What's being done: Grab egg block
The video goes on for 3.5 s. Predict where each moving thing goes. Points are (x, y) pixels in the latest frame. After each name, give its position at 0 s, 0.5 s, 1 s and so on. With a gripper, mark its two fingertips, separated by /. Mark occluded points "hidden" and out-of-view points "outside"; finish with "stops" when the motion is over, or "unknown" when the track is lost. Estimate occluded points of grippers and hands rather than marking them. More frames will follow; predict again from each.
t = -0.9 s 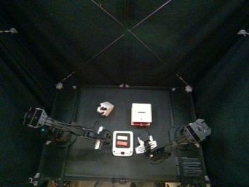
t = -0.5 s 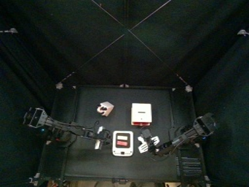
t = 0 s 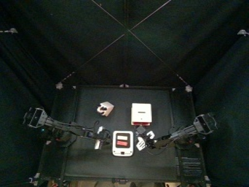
robot's left gripper: (113, 138)/(111, 146) (111, 137)/(109, 145) (109, 137)/(107, 145) stops
robot's right gripper: (134, 141)/(140, 136) (131, 142)/(135, 135) (124, 143)/(126, 135) (122, 144)/(125, 136) (122, 142)/(125, 134) stops

